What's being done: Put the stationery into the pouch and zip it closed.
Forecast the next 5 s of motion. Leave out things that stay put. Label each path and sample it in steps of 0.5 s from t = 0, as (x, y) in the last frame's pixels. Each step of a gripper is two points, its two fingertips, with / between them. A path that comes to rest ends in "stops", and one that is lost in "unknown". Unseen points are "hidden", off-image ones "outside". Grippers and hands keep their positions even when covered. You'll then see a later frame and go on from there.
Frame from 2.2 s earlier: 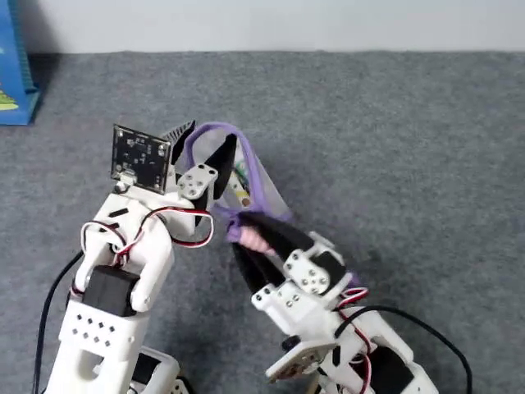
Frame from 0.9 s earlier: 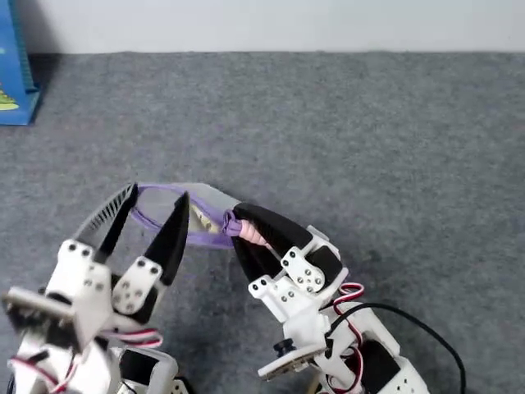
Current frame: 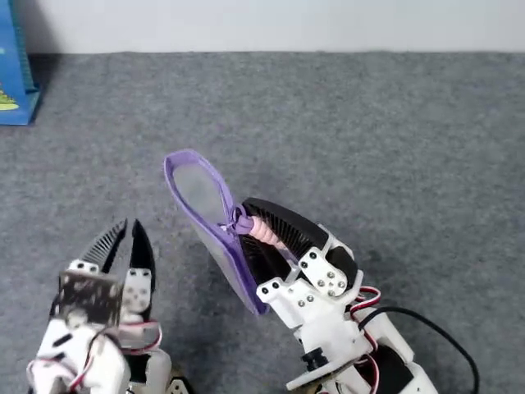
translucent pouch with purple zipper: (220, 231) (220, 236) (207, 241) (208, 235) (209, 228) (209, 228) (205, 234) (206, 237) (210, 236) (212, 233) (208, 225)
left gripper: (126, 218)/(136, 219) (162, 226)/(199, 240) (191, 268)/(240, 310) (188, 262)/(219, 288) (184, 255)/(198, 266) (180, 258)/(198, 272) (161, 270)/(212, 303) (179, 268)/(225, 304) (189, 257)/(213, 283) (187, 253)/(204, 276) (175, 239)/(192, 256)
right gripper: (238, 213)/(244, 201) (236, 219)/(243, 208) (221, 235)/(226, 222) (213, 241)/(219, 229) (206, 248)/(212, 237) (203, 250)/(209, 238) (203, 250)/(209, 239) (203, 250)/(208, 238) (201, 252)/(207, 240) (195, 262)/(201, 249) (199, 257)/(204, 245)

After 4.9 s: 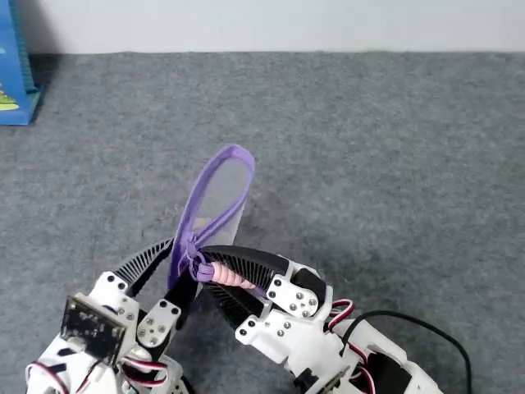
left gripper: (176, 239)/(192, 259) (173, 240)/(191, 244) (172, 243)/(190, 246) stops
right gripper: (195, 261)/(200, 249) (212, 243)/(218, 231) (241, 219)/(248, 209) (271, 195)/(278, 188) (274, 198)/(284, 188) (239, 241)/(254, 218) (212, 277)/(231, 250) (204, 282)/(223, 250) (195, 282)/(214, 247) (190, 276)/(206, 252) (216, 246)/(227, 230)

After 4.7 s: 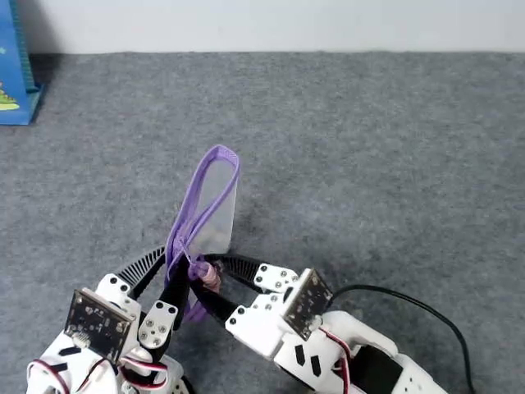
right gripper: (189, 273)/(203, 257) (234, 228)/(242, 212) (247, 188)/(257, 172) (269, 146)/(282, 133) (313, 117)/(332, 107) (292, 157)/(342, 130) (267, 170)/(309, 146) (243, 183)/(276, 161) (225, 187)/(250, 169) (243, 152)/(258, 142) (282, 131)/(298, 119)

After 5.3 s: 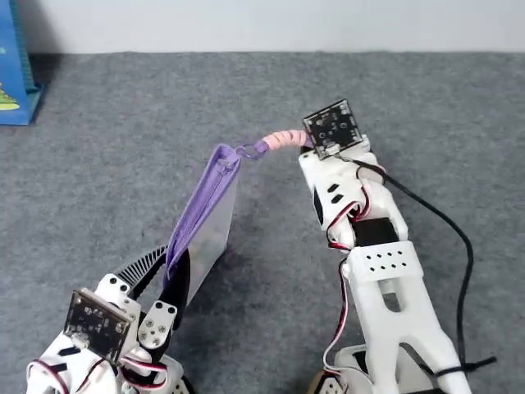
translucent pouch with purple zipper: (203, 225) (183, 242) (215, 267) (247, 293) (263, 310) (259, 309) (256, 306) (258, 305) (260, 302) stops
left gripper: (171, 245)/(188, 248) (130, 227)/(178, 232) (94, 225)/(144, 221) (58, 224)/(110, 210) (56, 216)/(104, 199) (126, 198)/(165, 195) (150, 199)/(186, 200) (153, 220)/(189, 222) (156, 240)/(192, 242) (150, 248)/(165, 247) (144, 249)/(149, 248)
right gripper: (305, 139)/(326, 121) (284, 182)/(358, 140) (311, 198)/(394, 164) (337, 213)/(430, 188) (341, 217)/(430, 196) (319, 200)/(390, 185) (325, 199)/(393, 188) (322, 220)/(387, 208) (337, 246)/(402, 245) (341, 251)/(373, 253) (346, 261)/(361, 262)

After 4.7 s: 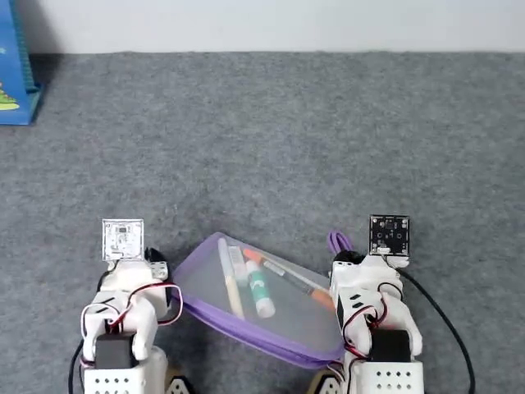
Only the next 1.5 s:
right gripper: (341, 251)/(358, 253) (349, 267)/(364, 267) (353, 275)/(366, 275) (353, 277)/(366, 277)

